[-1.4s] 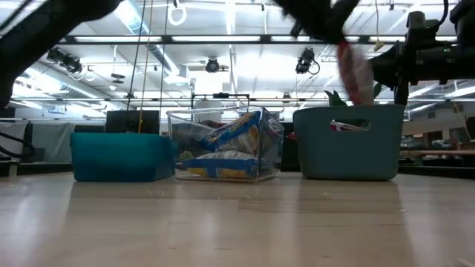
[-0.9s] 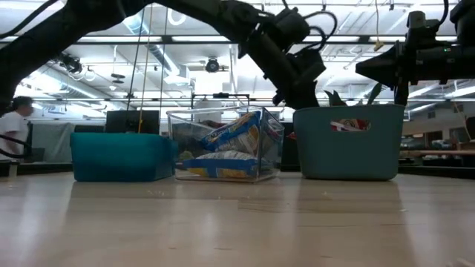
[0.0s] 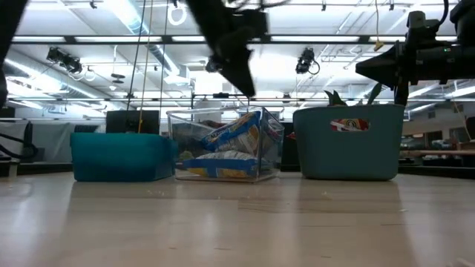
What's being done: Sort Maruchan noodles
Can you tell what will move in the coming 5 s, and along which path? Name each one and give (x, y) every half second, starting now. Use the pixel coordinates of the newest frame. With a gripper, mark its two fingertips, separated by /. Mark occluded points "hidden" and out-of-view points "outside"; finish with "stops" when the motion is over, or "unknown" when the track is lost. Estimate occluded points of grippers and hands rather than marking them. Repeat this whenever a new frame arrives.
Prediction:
left gripper: (251, 96)/(253, 93) (192, 83)/(195, 77) (162, 93)/(162, 88) (146, 91)/(144, 87) (135, 71)/(134, 68) (113, 45)/(111, 47) (103, 33)/(102, 36) stops
right gripper: (356, 66)/(356, 70) (356, 66)/(356, 70) (357, 59)/(356, 63) (362, 63)/(362, 68) (363, 70)/(363, 75) (358, 79)/(359, 84) (358, 85)/(359, 89) stops

